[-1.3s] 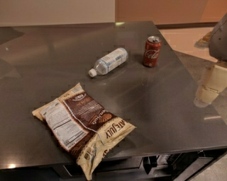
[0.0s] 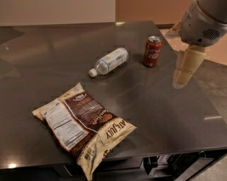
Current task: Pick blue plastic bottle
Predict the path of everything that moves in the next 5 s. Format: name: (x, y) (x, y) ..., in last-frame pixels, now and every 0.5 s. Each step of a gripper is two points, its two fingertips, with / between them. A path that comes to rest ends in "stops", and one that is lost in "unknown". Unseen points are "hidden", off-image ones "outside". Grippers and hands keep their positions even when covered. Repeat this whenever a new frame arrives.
clear plastic bottle with blue label: (110, 62) (110, 62) (110, 62) (110, 62) (110, 62) (110, 62) (110, 62) (106, 61) (104, 57) (102, 50) (100, 43)
robot gripper: (167, 35)/(178, 86) (145, 32)/(158, 75) (126, 34)/(142, 70) (112, 38)/(129, 69) (103, 42)/(122, 69) (100, 44)/(121, 68) (100, 48)/(120, 68) (104, 52)/(117, 65) (105, 49)/(116, 59) (104, 42)/(116, 53) (102, 35)/(115, 47)

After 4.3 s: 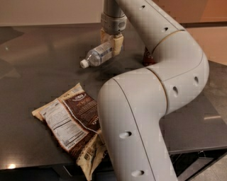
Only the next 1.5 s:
clear plastic bottle with blue label: (103, 53) (101, 46) (99, 39) (98, 34)
robot gripper: (104, 45)/(116, 55) (103, 38)/(115, 49) (101, 30)/(115, 42) (100, 25)/(115, 38)

